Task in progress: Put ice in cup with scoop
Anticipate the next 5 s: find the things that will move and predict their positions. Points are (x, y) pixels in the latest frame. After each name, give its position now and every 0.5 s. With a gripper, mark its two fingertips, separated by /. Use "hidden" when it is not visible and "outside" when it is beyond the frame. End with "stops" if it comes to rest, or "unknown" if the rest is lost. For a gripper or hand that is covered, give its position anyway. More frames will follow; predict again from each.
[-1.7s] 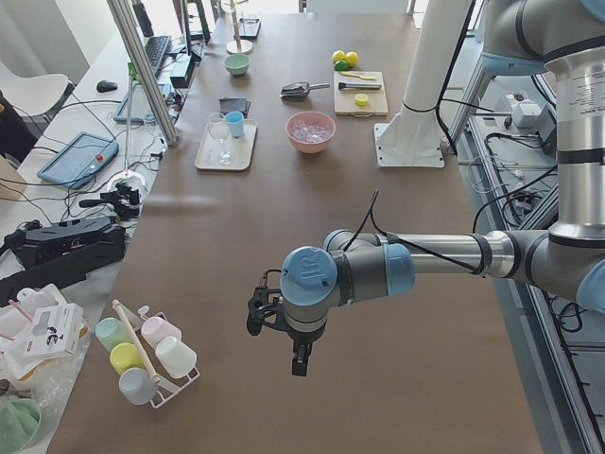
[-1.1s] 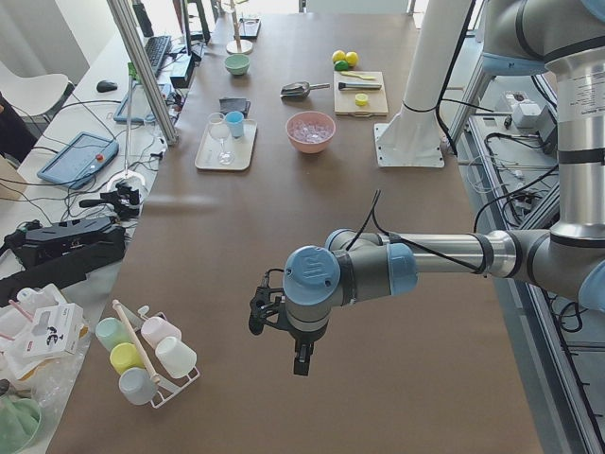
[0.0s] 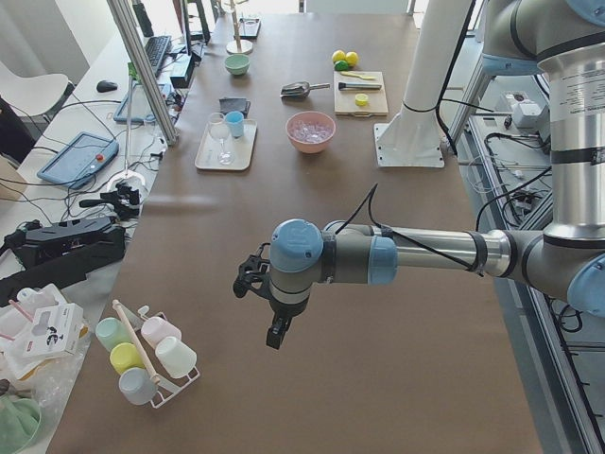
robot's left gripper: (277, 340)/(293, 306) (265, 317)/(286, 290) (246, 285)/(273, 267) (237, 251)/(266, 243) (245, 226)/(273, 222) (262, 209)/(288, 209) (271, 196)/(297, 198) (285, 180)/(309, 184) (296, 174)/(319, 179) (302, 173)/(324, 178) (302, 172)/(324, 174)
robot's right gripper: (307, 8)/(305, 0) (306, 19)/(303, 11) (307, 47)/(306, 39) (318, 76)/(316, 67) (321, 83)/(321, 73) (323, 88)/(324, 77) (326, 90)/(327, 80) (327, 92)/(328, 82) (328, 92)/(328, 83) (328, 92)/(329, 85) (328, 91)/(329, 88)

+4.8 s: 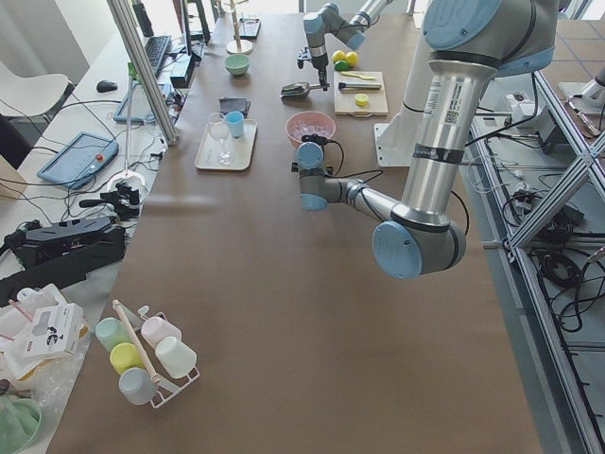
metal scoop: (300, 90) (294, 83) (289, 76) (285, 70) (285, 67) (293, 66) (300, 68) (311, 77) (323, 87) (328, 93) (326, 95)
robot's left gripper: (302, 172)/(324, 175) (302, 169)/(324, 172) (303, 164)/(325, 167) (304, 165)/(326, 167) (308, 163)/(330, 163) (311, 159)/(332, 159) (306, 157)/(328, 157) stops
robot's right gripper: (328, 92)/(329, 87) (329, 91)/(329, 88) (326, 82)/(326, 79) (314, 69)/(312, 67) (316, 62)/(314, 60) (322, 52)/(319, 50) (329, 53)/(326, 51) (345, 58)/(341, 56) (351, 63)/(347, 61) (349, 58)/(344, 56) (345, 59)/(340, 57)

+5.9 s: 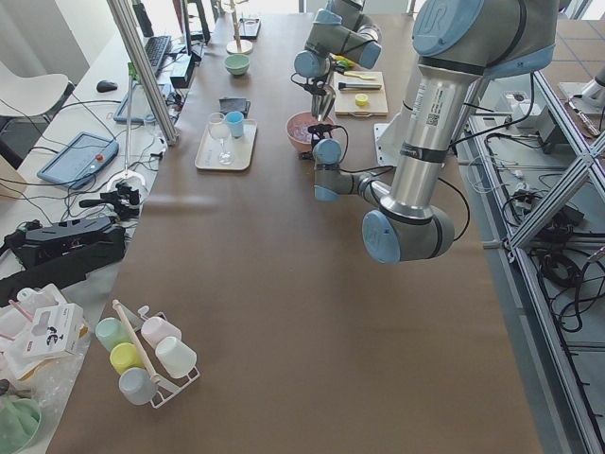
metal scoop: (322, 104) (321, 108) (320, 111) (319, 114) (318, 115) (318, 116) (319, 116) stops
robot's right gripper: (342, 65)/(337, 63) (341, 71)/(336, 69) (339, 77)/(335, 75) (337, 83)/(332, 81) (334, 90)/(330, 88) (334, 90)/(330, 89) (334, 92)/(329, 91) (334, 97)/(329, 96) (333, 103)/(329, 102) stops

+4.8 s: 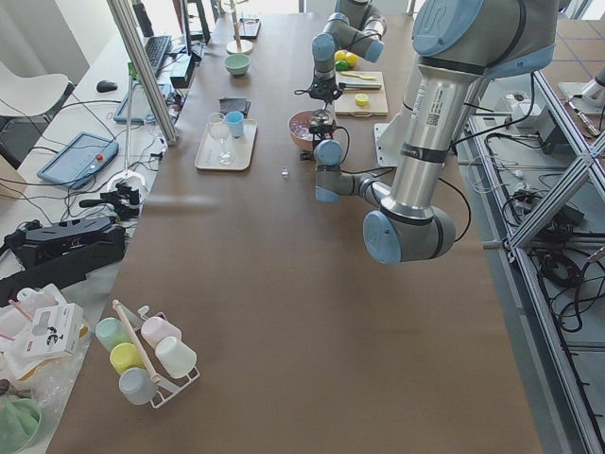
metal scoop: (321, 120) (322, 120) (323, 119) (322, 117) (317, 112) (310, 103) (299, 92) (291, 84) (288, 83) (286, 83) (283, 84)
robot's left gripper: (307, 157)/(329, 155) (307, 157)/(329, 155) (308, 157)/(329, 155) (308, 156)/(329, 154) (308, 156)/(329, 154) (308, 156)/(329, 155) (308, 157)/(330, 155) (307, 160)/(329, 159) (298, 171)/(320, 169) (299, 196)/(323, 191) (288, 230)/(312, 219)
robot's right gripper: (333, 104)/(329, 103) (335, 106)/(331, 106) (336, 107)/(331, 107) (336, 105)/(331, 105) (334, 102)/(330, 102) (327, 93)/(323, 92) (323, 89)/(319, 88) (321, 87)/(319, 85) (325, 82)/(323, 80) (325, 83)/(324, 80) (317, 85)/(317, 83)

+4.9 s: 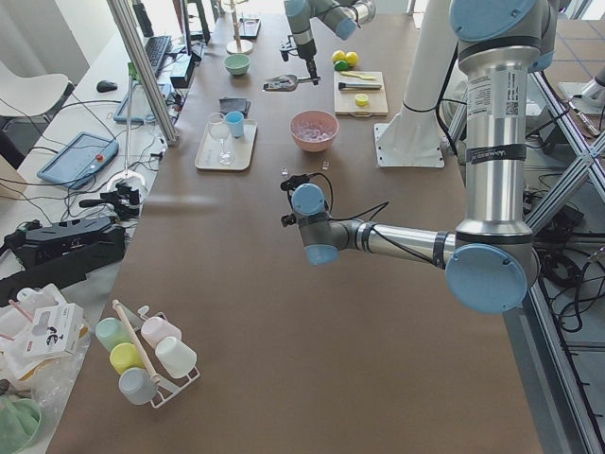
metal scoop: (285, 83) (267, 91) (262, 95) (257, 98) (254, 100) (255, 100) (256, 100) (258, 99) (258, 98) (260, 96) (268, 88)
robot's left gripper: (290, 226)/(314, 216) (285, 258)/(305, 239) (278, 287)/(300, 266) (271, 319)/(299, 302) (272, 333)/(302, 316) (273, 342)/(303, 324) (277, 349)/(305, 328) (281, 353)/(305, 326) (287, 357)/(301, 323) (289, 348)/(291, 313) (288, 323)/(287, 290)
robot's right gripper: (318, 85)/(318, 82) (305, 91)/(305, 88) (291, 96)/(291, 93) (286, 97)/(287, 94) (286, 95)/(288, 93) (287, 93)/(288, 91) (287, 92)/(289, 90) (288, 89)/(290, 88) (288, 89)/(290, 88) (289, 89)/(291, 87) (301, 80)/(302, 79)

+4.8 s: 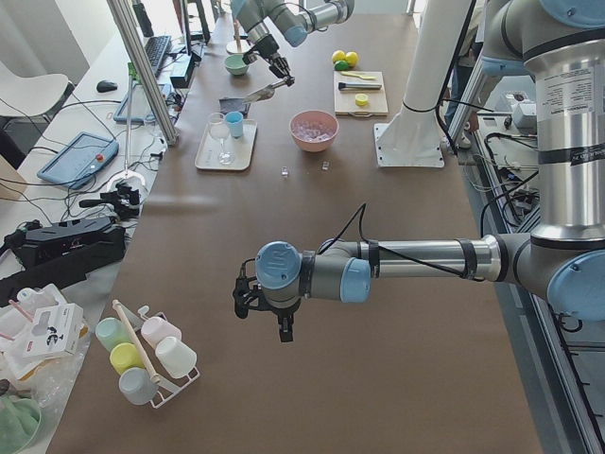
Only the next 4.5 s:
metal scoop: (262, 94) (277, 78) (291, 78) (300, 80) (299, 83) (299, 86) stops
robot's left gripper: (287, 332)/(287, 298) (292, 317)/(292, 284) (298, 313)/(298, 280) (301, 310)/(301, 277) stops
robot's right gripper: (295, 84)/(297, 83) (312, 76)/(312, 74) (322, 75)/(322, 73) (332, 79)/(332, 77) (332, 84)/(332, 82) (329, 87)/(329, 84) (327, 85)/(327, 78) (317, 67)/(316, 58) (305, 41)/(305, 31) (308, 21)/(306, 12)

